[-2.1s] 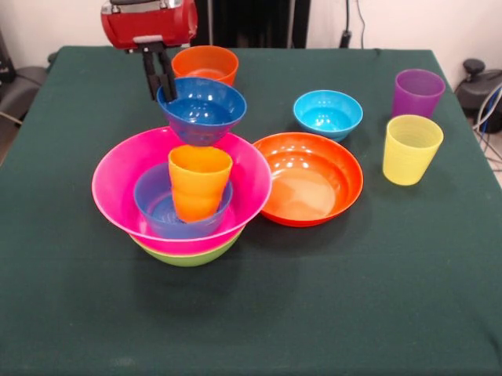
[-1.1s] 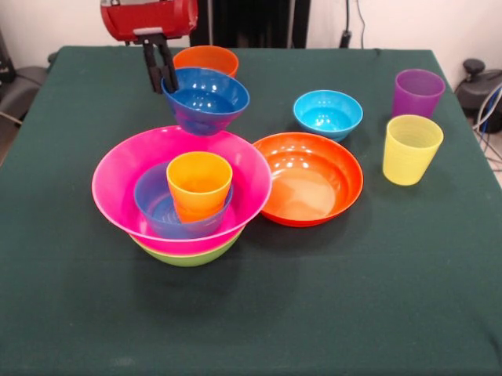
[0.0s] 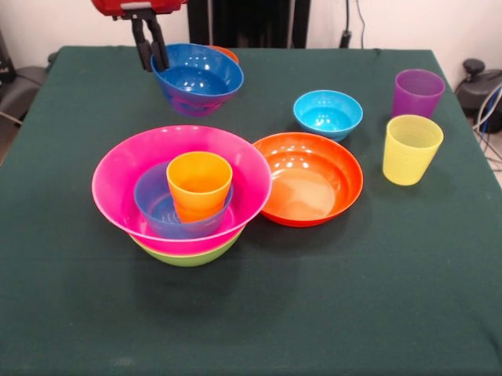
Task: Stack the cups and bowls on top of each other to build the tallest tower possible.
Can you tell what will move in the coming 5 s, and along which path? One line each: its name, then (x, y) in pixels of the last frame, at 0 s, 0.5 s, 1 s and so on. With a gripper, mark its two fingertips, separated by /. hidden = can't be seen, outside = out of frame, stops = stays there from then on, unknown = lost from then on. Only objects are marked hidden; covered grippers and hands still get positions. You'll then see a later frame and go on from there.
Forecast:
dark blue bowl: (197, 80) (196, 83) (199, 87) (207, 91) (212, 93) (216, 101) (217, 114) (212, 124) stops
gripper: (161, 69)/(161, 69) (159, 72)/(159, 72) (159, 74)/(159, 74) (170, 81)/(170, 81) (174, 82)/(174, 82) (177, 92)/(177, 92) (178, 107)/(178, 107) (172, 114)/(172, 114) stops

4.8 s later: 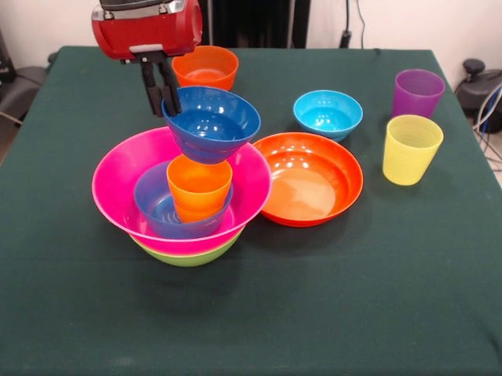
dark blue bowl: (211, 125) (209, 128) (211, 128) (211, 128) (204, 131) (193, 134) (189, 136) (193, 136) (203, 139) (215, 149) (226, 158)
orange cup: (199, 187) (199, 187) (199, 187) (199, 187) (199, 187) (199, 187) (199, 187) (199, 187) (199, 187) (205, 188) (213, 189)
gripper: (171, 114)/(171, 114) (169, 117)/(169, 117) (171, 117)/(171, 117) (171, 117)/(171, 117) (164, 119)/(164, 119) (147, 121)/(147, 121) (145, 122)/(145, 122) (150, 122)/(150, 122) (158, 124)/(158, 124) (176, 140)/(176, 140) (190, 151)/(190, 151)

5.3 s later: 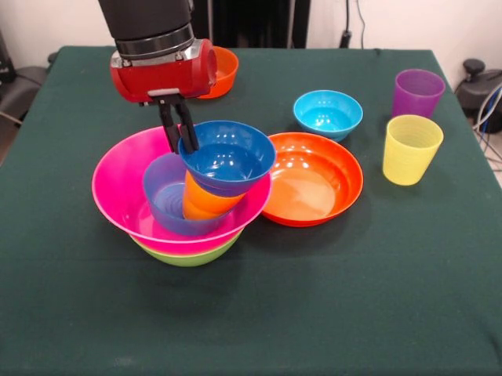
dark blue bowl: (227, 158) (216, 158) (200, 157) stops
orange cup: (214, 189) (208, 187) (200, 186) stops
gripper: (189, 151)/(189, 151) (178, 152)/(178, 152) (171, 163)/(137, 165) (168, 163)/(133, 165) (185, 127)/(149, 130) (225, 4)/(189, 7) outside outside (255, 18)/(221, 18) (256, 24)/(223, 23) (289, 27)/(256, 26)

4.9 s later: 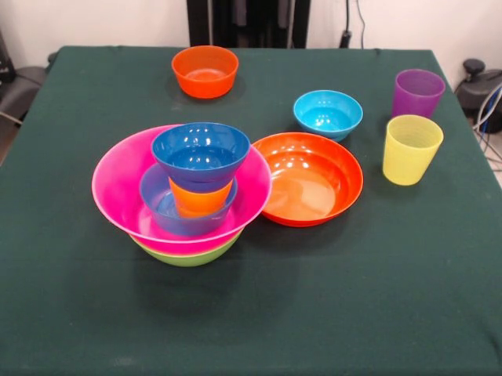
gripper: (292, 30)/(260, 28) (283, 40)/(252, 37) (276, 44)/(247, 40) (284, 50)/(256, 46) (288, 47)/(260, 41) (298, 48)/(271, 41) (297, 65)/(271, 58) (308, 77)/(281, 70) (326, 78)/(299, 71) (312, 74)/(285, 66) (296, 84)/(269, 76)

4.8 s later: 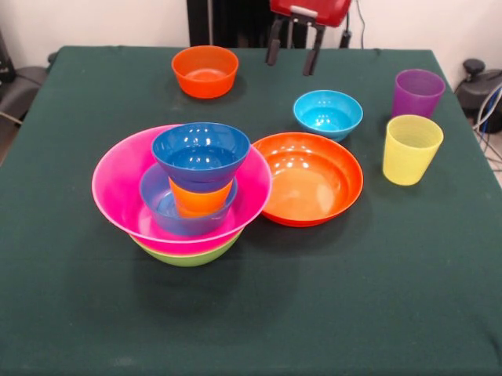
gripper: (305, 74)/(278, 65) (299, 87)/(271, 79) (324, 97)/(295, 89) (331, 93)/(299, 87) (333, 97)/(301, 91) (340, 107)/(308, 102) (364, 106)/(330, 102) (424, 79)/(387, 77) (400, 91)/(366, 87) (351, 120)/(321, 113) (336, 136)/(308, 129)

